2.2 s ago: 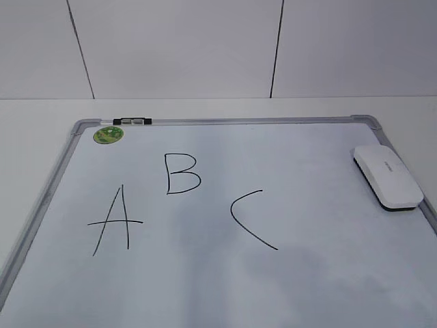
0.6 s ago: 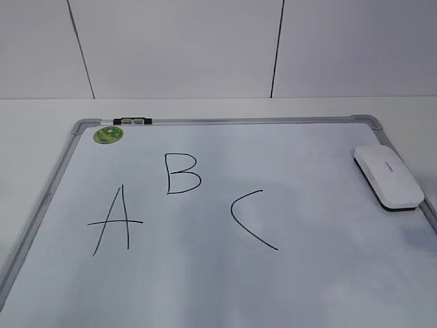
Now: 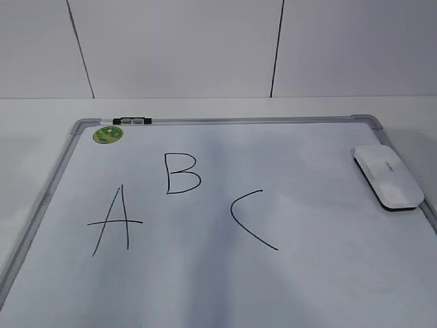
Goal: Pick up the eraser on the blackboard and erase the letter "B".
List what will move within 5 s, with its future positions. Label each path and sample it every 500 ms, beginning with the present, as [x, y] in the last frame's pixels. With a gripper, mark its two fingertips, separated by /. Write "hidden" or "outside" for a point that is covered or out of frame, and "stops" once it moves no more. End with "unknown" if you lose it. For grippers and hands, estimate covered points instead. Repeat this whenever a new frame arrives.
robot's left gripper: outside outside outside [6, 178]/[22, 177] [38, 172]/[53, 172] [45, 181]/[60, 181] [47, 178]/[61, 178] [51, 188]/[64, 188] [59, 188]/[60, 188] stops
robot's right gripper: outside outside [411, 134]/[433, 136] [404, 142]/[428, 145] [381, 150]/[414, 154] [383, 151]/[415, 154] [383, 151]/[416, 154] [383, 151]/[416, 154] [379, 151]/[416, 155] [364, 163]/[402, 163] [373, 167]/[413, 164]

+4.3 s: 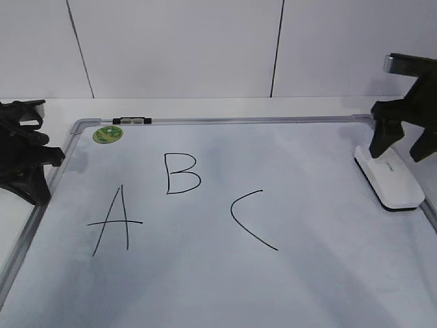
white board eraser: [388, 177] [389, 177] [391, 177] [392, 178] [385, 162] [359, 133] [266, 134] [195, 161] [183, 178] [180, 179] [191, 169]
robot's right gripper: [373, 152]/[411, 156] [373, 166]/[413, 163] [369, 180]/[407, 178] [367, 182]/[404, 180] [364, 181]/[399, 181] [339, 129]/[373, 130] [241, 133]/[272, 131] [171, 158]/[202, 152] [159, 185]/[189, 175] [159, 192]/[187, 178] [167, 186]/[194, 171]

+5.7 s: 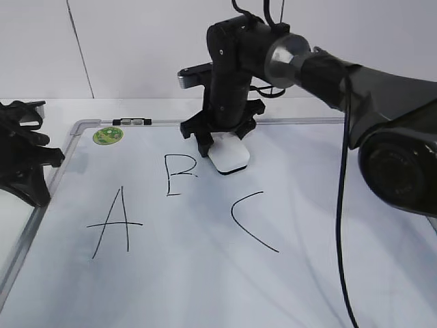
white board eraser: [223, 149] [198, 159] [193, 161] [193, 161] [193, 161] [194, 162] [194, 163] [194, 163] [191, 165] [181, 172] [171, 178]
robot's right gripper: [203, 158]/[229, 148] [173, 173]/[201, 161] [172, 172]/[200, 160] [168, 173]/[201, 159] [167, 171]/[201, 157] [169, 172]/[202, 158] [170, 172]/[202, 159] [172, 170]/[202, 157] [173, 169]/[201, 158] [159, 173]/[189, 164] [149, 189]/[178, 175]

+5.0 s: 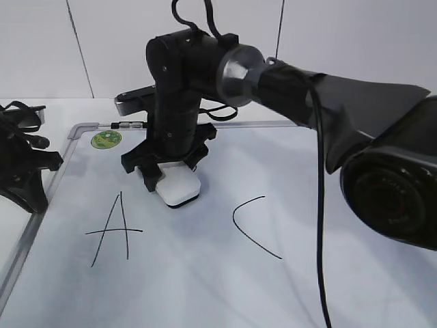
white board eraser: [171, 178] [172, 178] [225, 149] [210, 157] [180, 172] [164, 180] [157, 184] [222, 146] [224, 145] [160, 178] [178, 168]
robot's right gripper: [148, 189]/[178, 175] [155, 187]/[183, 171] [207, 159]/[233, 148] [229, 151]/[255, 141] [158, 186]/[186, 170] [133, 198]/[165, 183] [143, 191]/[174, 178] [211, 153]/[239, 146] [209, 156]/[236, 146] [142, 192]/[172, 177] [135, 196]/[166, 181]

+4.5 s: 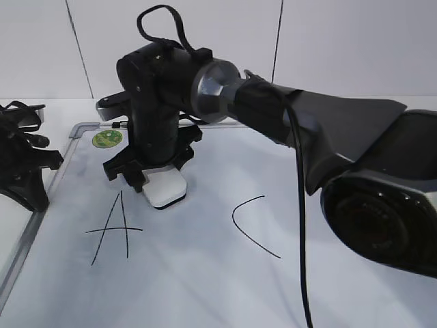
white board eraser: [158, 180] [178, 168] [199, 156] [222, 140] [252, 105] [351, 95] [409, 143] [403, 172] [409, 180] [403, 182] [400, 183]
robot's right gripper: [140, 193]/[170, 178] [136, 196]/[167, 181] [194, 162]/[222, 156] [205, 152]/[233, 146] [223, 114]/[253, 106] [324, 94]/[361, 87] [394, 139]/[434, 138] [381, 178]/[418, 175] [384, 184]/[420, 182] [381, 185]/[417, 184] [379, 188]/[414, 186]

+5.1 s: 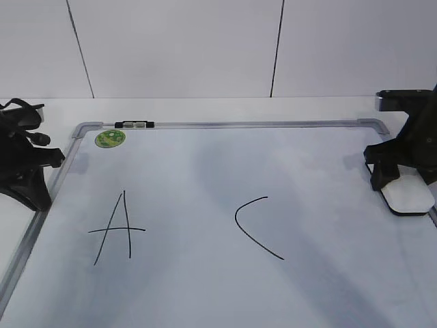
robot's left gripper: [60, 194]/[61, 194] [60, 194]/[61, 194] [60, 194]/[61, 194] [61, 194]/[62, 194] [62, 194]/[63, 194] [62, 194]/[63, 194] [57, 196]/[69, 195] [14, 194]/[30, 194] outside outside outside
robot's right gripper: [379, 188]/[414, 186] [378, 190]/[416, 189] [380, 195]/[418, 194] [380, 198]/[421, 196] [385, 185]/[427, 184] [389, 161]/[431, 160] [390, 135]/[432, 137] [408, 81]/outside outside outside outside

